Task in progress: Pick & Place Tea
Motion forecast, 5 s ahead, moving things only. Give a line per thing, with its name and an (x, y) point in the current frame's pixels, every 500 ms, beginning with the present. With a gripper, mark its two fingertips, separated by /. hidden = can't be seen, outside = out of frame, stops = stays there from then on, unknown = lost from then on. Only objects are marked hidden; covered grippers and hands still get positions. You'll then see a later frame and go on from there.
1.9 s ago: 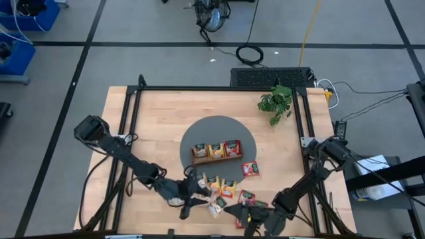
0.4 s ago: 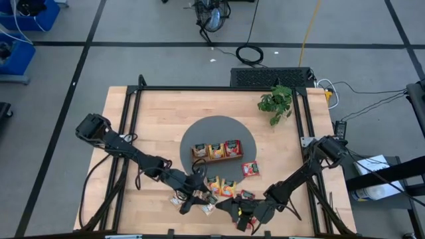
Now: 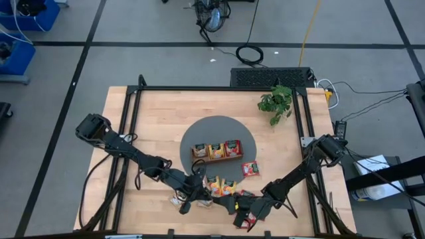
beige tea packet: hidden hidden (201, 182) (201, 182) (201, 182) (201, 182) hidden hidden (207, 168) (206, 151) (201, 152)
robot's left gripper: (212, 200)/(212, 201) (212, 198)/(211, 198) (211, 187)/(211, 188) (209, 185)/(209, 185) (212, 178)/(212, 178) (213, 178)/(213, 178) (215, 176)/(215, 176) (215, 175)/(215, 176) (204, 179)/(204, 189) (188, 189)/(188, 195) (187, 193)/(187, 194)
robot's right gripper: (213, 199)/(213, 199) (221, 198)/(221, 197) (227, 175)/(229, 172) (225, 181)/(225, 179) (221, 176)/(220, 166) (215, 177)/(214, 168) (214, 174)/(213, 169) (213, 171)/(213, 171) (214, 167)/(214, 167) (204, 144)/(204, 144) (202, 146)/(202, 146)

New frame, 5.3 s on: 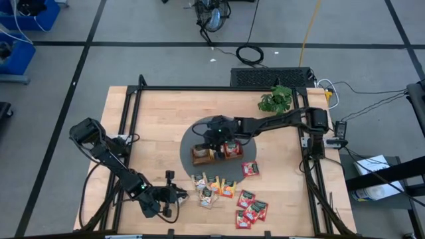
robot's left gripper: (187, 192)/(187, 195) (188, 193)/(188, 193) (188, 192)/(188, 194) (188, 192)/(188, 194) (187, 192)/(187, 194) (188, 191)/(188, 193) (188, 192)/(188, 194) (196, 202)/(196, 203) (224, 187)/(224, 187) (226, 189)/(225, 190) (219, 204)/(218, 205)
robot's right gripper: (202, 147)/(202, 147) (203, 147)/(203, 147) (203, 147)/(203, 142) (201, 147)/(200, 141) (198, 139)/(198, 134) (202, 143)/(202, 139) (221, 171)/(220, 168) (255, 194)/(255, 194) (252, 180)/(252, 180) (246, 171)/(246, 171) (249, 187)/(249, 187)

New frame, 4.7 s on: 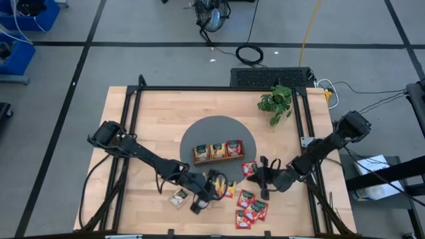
red tea packet: (252, 212) (252, 212) (252, 209) (249, 203) (244, 197) (244, 195) (243, 194) (245, 192) (246, 191) stops
red tea packet: (246, 199) (246, 199) (245, 198) (243, 195) (241, 188) (239, 185) (237, 181) stops
red tea packet: (260, 210) (260, 210) (259, 209) (258, 208) hidden hidden (250, 198) stops
robot's left gripper: (221, 200)/(220, 201) (220, 203)/(220, 204) (223, 203)/(222, 203) (229, 216)/(228, 217) (242, 203)/(241, 205) (234, 196)/(234, 197) (240, 199)/(240, 200) (241, 193)/(241, 194) stops
robot's right gripper: (246, 179)/(246, 179) (255, 202)/(255, 202) (255, 220)/(255, 220) (252, 209)/(252, 209) (243, 200)/(243, 200) (244, 193)/(244, 193) (247, 193)/(247, 191) (250, 192)/(251, 188) (254, 187)/(255, 183) (253, 184)/(254, 180) (251, 187)/(252, 184)

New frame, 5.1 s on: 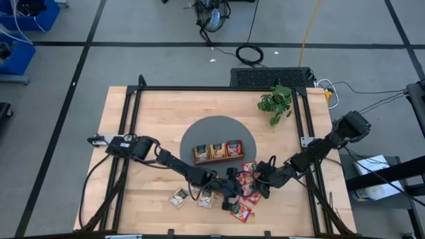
red tea packet: (247, 188) (248, 187) (247, 191) (249, 178) (237, 154) (231, 150) (230, 151) (233, 150) hidden hidden hidden
robot's left gripper: (241, 191)/(241, 192) (242, 191)/(242, 191) (241, 191)/(240, 195) (228, 203)/(226, 209) (214, 213)/(212, 219) (209, 218)/(207, 225) (209, 218)/(208, 225) (209, 218)/(208, 224) (209, 217)/(208, 224) (211, 216)/(209, 222) (218, 196)/(219, 202)
robot's right gripper: (251, 188)/(252, 185) (251, 187)/(251, 186) (252, 187)/(252, 187) (251, 180)/(251, 180) (247, 150)/(247, 150) (235, 144)/(235, 144) (231, 143)/(231, 143) (234, 147)/(234, 147) (232, 148)/(231, 146) (230, 146)/(229, 139) (229, 175)/(229, 174)

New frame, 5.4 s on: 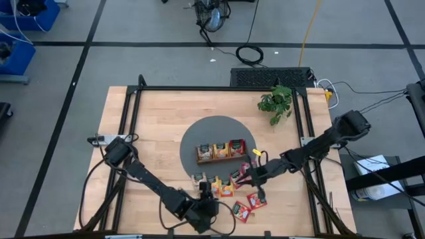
robot's left gripper: (219, 199)/(219, 205) (216, 189)/(216, 195) (213, 189)/(213, 195) (214, 193)/(214, 199) (224, 191)/(224, 197) (223, 191)/(223, 197) (221, 190)/(221, 196) (220, 190)/(221, 196) (222, 189)/(222, 195) (221, 191)/(221, 197) (219, 191)/(219, 197)
robot's right gripper: (235, 183)/(235, 182) (232, 187)/(232, 187) (229, 179)/(229, 179) (229, 182)/(229, 182) (229, 179)/(229, 179) (235, 177)/(235, 177) (234, 184)/(233, 182) (233, 182)/(233, 177) (232, 184)/(232, 180) (230, 183)/(230, 178) (228, 181)/(228, 177)

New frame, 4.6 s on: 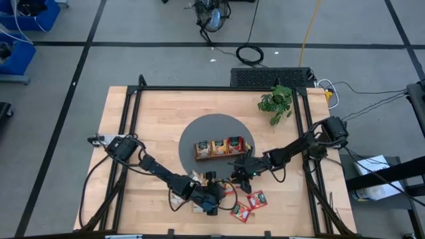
yellow tea packet: (228, 186) (228, 186) (228, 186) (228, 186) (228, 188) (229, 188) (229, 179) (224, 163) (220, 147) stops
robot's left gripper: (220, 191)/(220, 197) (219, 192)/(219, 198) (219, 192)/(219, 198) (220, 193)/(220, 199) (221, 192)/(221, 198) (221, 198)/(220, 205) (212, 214)/(211, 221) (208, 214)/(206, 221) stops
robot's right gripper: (229, 181)/(229, 177) (229, 179)/(229, 175) (230, 182)/(230, 178) (229, 183)/(229, 179) (229, 183)/(229, 182) (229, 185)/(229, 185) (227, 173)/(227, 173) (221, 144)/(221, 144) (219, 146)/(219, 146) (221, 145)/(221, 145) (223, 149)/(223, 145)

